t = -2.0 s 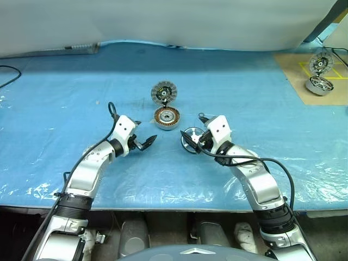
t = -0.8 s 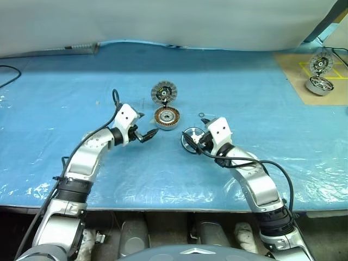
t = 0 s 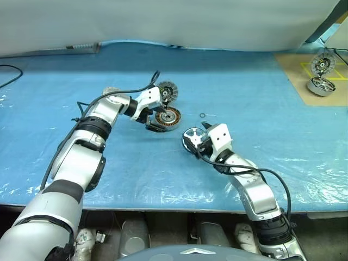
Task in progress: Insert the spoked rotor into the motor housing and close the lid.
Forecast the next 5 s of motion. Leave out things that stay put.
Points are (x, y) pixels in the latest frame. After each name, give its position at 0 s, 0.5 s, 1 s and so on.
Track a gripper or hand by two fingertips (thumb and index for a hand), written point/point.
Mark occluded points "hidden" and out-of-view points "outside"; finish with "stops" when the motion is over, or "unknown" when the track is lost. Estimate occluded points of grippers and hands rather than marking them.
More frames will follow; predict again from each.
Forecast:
motor housing with copper coils: (168, 119) (171, 119) (171, 119) (171, 120) (173, 130) (170, 138) (168, 137) (167, 137) (164, 137) stops
round gray motor lid: (165, 93) (168, 92) (169, 92) (169, 94) (175, 103) (176, 110) (172, 110) (172, 110) (168, 110) stops
small dark ring washer: (202, 115) (205, 116) (205, 116) (205, 116) (205, 116) (205, 116) (203, 115) (202, 115) (198, 115) hidden (207, 124)
left gripper: (166, 130)/(166, 111) (169, 134)/(170, 115) (173, 133)/(173, 116) (171, 129)/(172, 119) (169, 139)/(173, 128) (165, 152)/(171, 136) (158, 148)/(163, 125) (159, 156)/(151, 135) (159, 152)/(144, 134) (160, 151)/(145, 133) (163, 149)/(147, 132)
right gripper: (183, 136)/(201, 122) (182, 135)/(202, 123) (183, 135)/(203, 123) (184, 135)/(204, 123) (184, 135)/(204, 123) (184, 135)/(204, 124) (183, 136)/(203, 124) (196, 120)/(217, 112) (198, 109)/(210, 99) (190, 116)/(198, 105) (194, 111)/(205, 101)
human hand: outside outside outside outside outside outside (339, 189)/(346, 204) (338, 188)/(346, 204) (222, 89)/(215, 86) (203, 115)/(194, 109) (276, 129)/(269, 122)

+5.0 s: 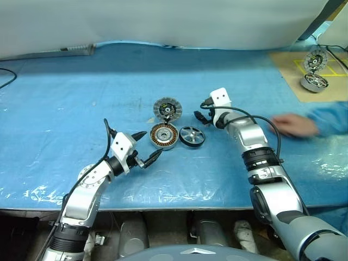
small dark ring washer: (207, 124) (206, 124) (206, 124) (206, 125) (197, 129) (168, 131) (163, 134) stops
left gripper: (163, 149)/(147, 132) (163, 150)/(147, 132) (161, 151)/(146, 134) (160, 152)/(145, 136) (159, 154)/(144, 138) (158, 154)/(142, 141) (158, 152)/(142, 139) stops
right gripper: (194, 111)/(205, 101) (203, 122)/(218, 114) (200, 124)/(214, 119) (204, 124)/(207, 122) (196, 128)/(198, 127) (167, 130)/(169, 129) (161, 134)/(163, 132) (157, 137)/(164, 130) (157, 137)/(165, 128) (162, 134)/(164, 132) (163, 130)/(165, 128)

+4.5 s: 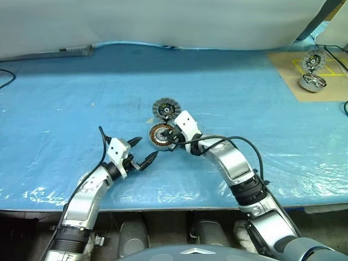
spoked rotor: (191, 136) (191, 136) (191, 136) (191, 136) (191, 137) (191, 137) (191, 137) (179, 129) (159, 129) (165, 130) (164, 132)
right gripper: (162, 134)/(164, 132) (163, 130)/(165, 128) (165, 127)/(167, 124) (176, 127)/(181, 123) (185, 135)/(193, 127) (187, 140)/(195, 132) (190, 140)/(195, 133) (178, 131)/(183, 124) (159, 132)/(164, 125) (164, 134)/(169, 126) (166, 132)/(170, 126)

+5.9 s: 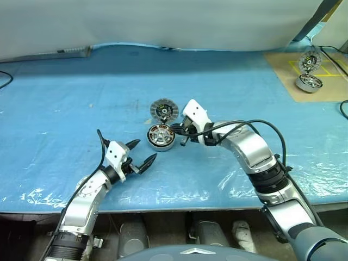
round gray motor lid: (164, 110) (165, 110) (164, 110) (166, 110) (166, 110) (163, 112) (161, 122) (160, 131) (160, 134) stops
right gripper: (169, 128)/(171, 126) (157, 134)/(158, 131) (152, 137)/(154, 135) (159, 128)/(161, 126) (176, 110)/(178, 108) (168, 103)/(169, 101) (153, 117)/(155, 115) (151, 129)/(153, 127) (151, 135)/(158, 123) (152, 138)/(161, 123) (152, 140)/(162, 125)

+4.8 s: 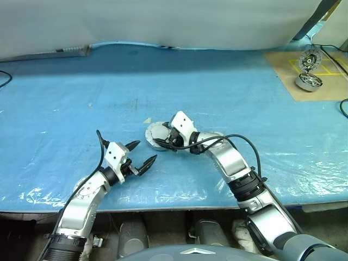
left gripper: (157, 155)/(140, 141) (157, 155)/(140, 141) (157, 155)/(140, 141) (157, 155)/(140, 141) (156, 155)/(140, 141) (154, 149)/(136, 136) (146, 137)/(135, 130) (143, 128)/(141, 127) (147, 128)/(146, 127) (150, 133)/(148, 132) (151, 136)/(150, 134)
right gripper: (153, 139)/(162, 124) (153, 141)/(162, 125) (154, 142)/(162, 126) (154, 142)/(162, 126) (153, 142)/(162, 126) (154, 141)/(163, 125) (155, 141)/(163, 125) (154, 141)/(163, 125) (153, 141)/(162, 125) (154, 141)/(163, 126) (157, 142)/(168, 128)

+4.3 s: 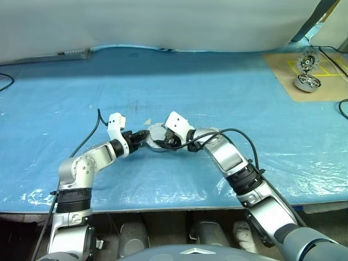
motor housing with copper coils: (160, 138) (163, 139) (165, 141) (165, 141) (165, 141) (165, 141) (165, 141) stops
round gray motor lid: (160, 136) (163, 137) (165, 138) (165, 138) (165, 138) (165, 138) (165, 139) stops
left gripper: (150, 132)/(148, 131) (151, 135)/(149, 133) (152, 137)/(151, 135) (141, 124)/(139, 123) (142, 123)/(141, 122) (146, 124)/(144, 123) (149, 126)/(147, 125) (151, 127)/(149, 126) (155, 130)/(153, 129) (157, 134)/(155, 132) (159, 138)/(157, 136)
right gripper: (153, 141)/(162, 126) (156, 141)/(166, 127) (158, 142)/(171, 129) (159, 134)/(174, 120) (154, 147)/(164, 126) (156, 142)/(166, 127) (158, 143)/(166, 128) (157, 143)/(165, 128) (158, 143)/(166, 128) (159, 143)/(169, 128) (161, 144)/(173, 128)

